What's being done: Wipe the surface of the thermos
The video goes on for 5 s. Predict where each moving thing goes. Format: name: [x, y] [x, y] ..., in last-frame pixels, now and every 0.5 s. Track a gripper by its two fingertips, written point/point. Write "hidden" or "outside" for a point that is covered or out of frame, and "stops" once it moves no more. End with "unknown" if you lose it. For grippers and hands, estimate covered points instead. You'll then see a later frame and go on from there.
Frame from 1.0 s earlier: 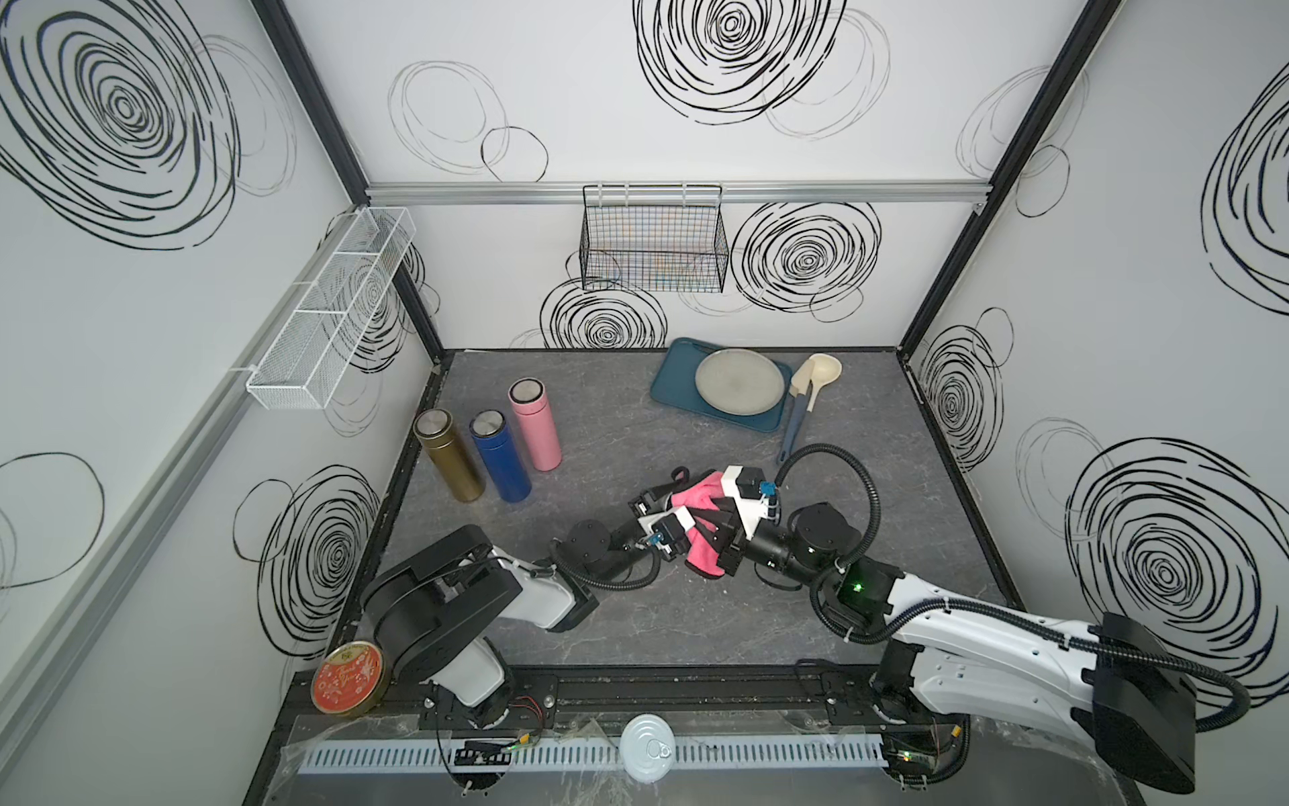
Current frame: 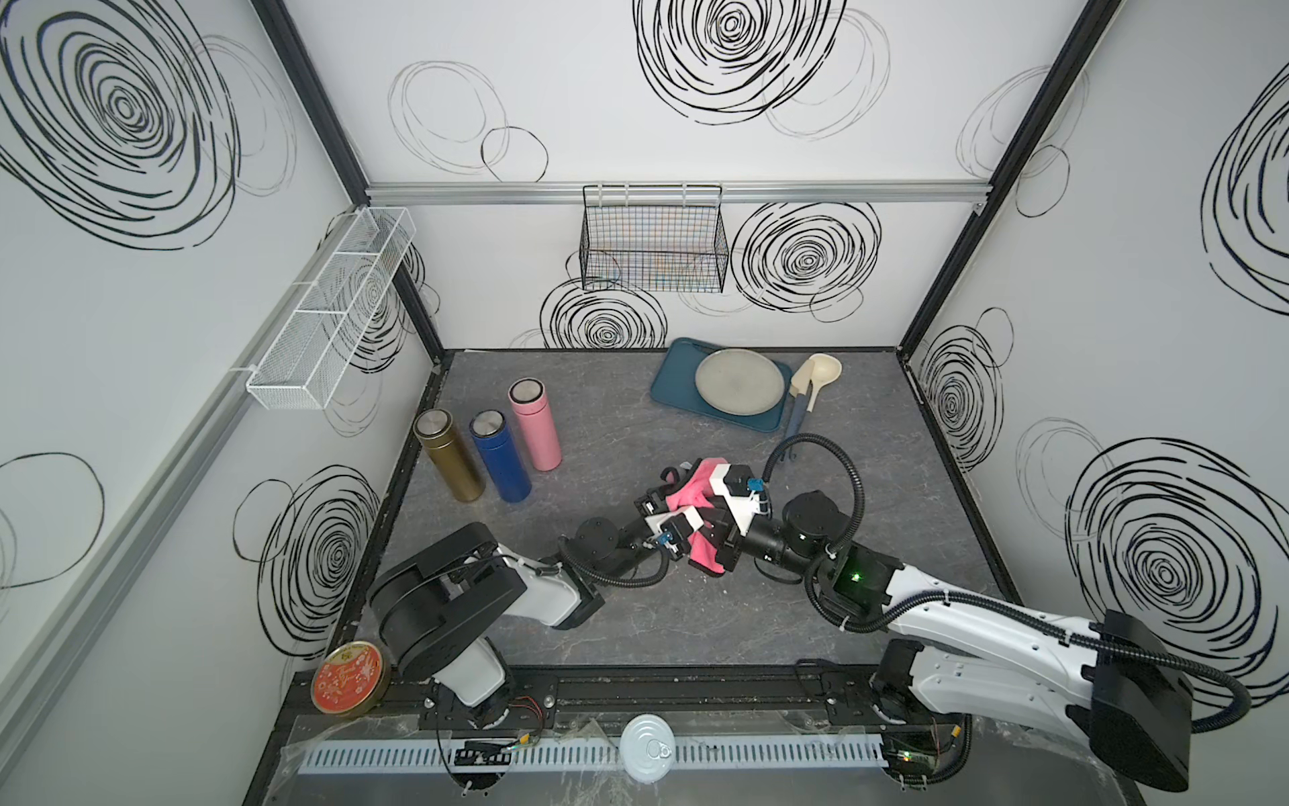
white thermos: [671, 512] [671, 512] [670, 511] [662, 501] [633, 458] [638, 461] [639, 460] [639, 460] [640, 461] [634, 454] [618, 431]
pink cloth: [697, 514] [701, 506] [716, 498] [751, 499] [698, 531] [704, 527] [701, 533] [704, 526] [708, 519] [716, 505] [754, 495]
robot's left gripper: [698, 478]/[719, 513] [698, 481]/[718, 515] [696, 480]/[717, 515] [653, 446]/[688, 473] [592, 413]/[621, 417] [598, 415]/[627, 413] [599, 413]/[628, 411] [600, 412]/[630, 411] [600, 411]/[630, 410] [611, 403]/[645, 402] [593, 393]/[627, 393]
robot's right gripper: [679, 508]/[681, 504] [676, 499]/[678, 495] [679, 496]/[682, 493] [741, 481]/[744, 480] [680, 522]/[683, 519] [679, 518]/[682, 515] [678, 526]/[681, 522] [673, 525]/[675, 521] [672, 522]/[674, 519] [699, 489]/[702, 487] [731, 481]/[734, 480]

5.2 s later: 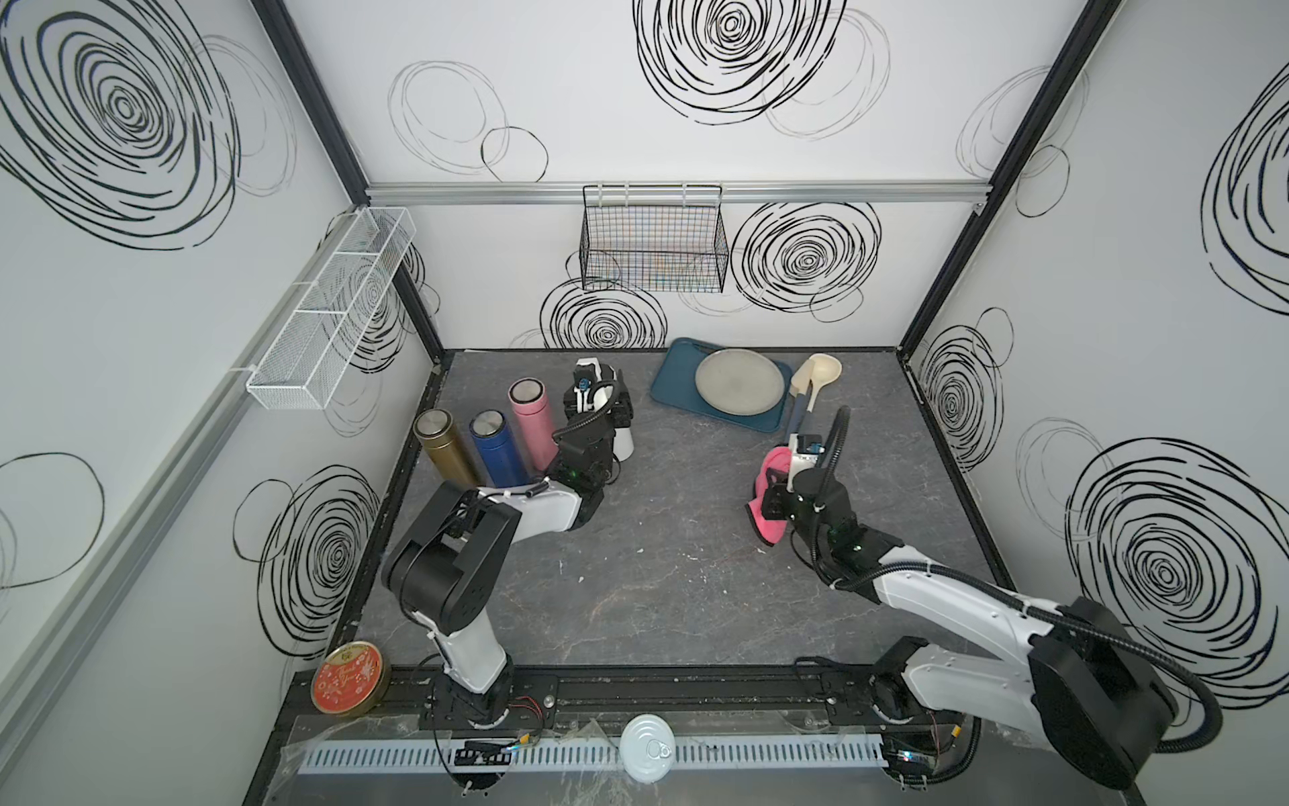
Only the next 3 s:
pink cloth: [775, 494] [847, 504] [846, 514] stops
robot's left gripper: [585, 374]/[619, 372] [576, 374]/[609, 371] [584, 371]/[637, 372] [531, 425]/[588, 423] [464, 483]/[522, 468] stops
robot's right gripper: [768, 472]/[773, 472] [865, 493]/[870, 496] [837, 476]/[881, 505] [867, 452]/[913, 484] [883, 470]/[935, 497] [849, 460]/[901, 474] [838, 460]/[889, 470]

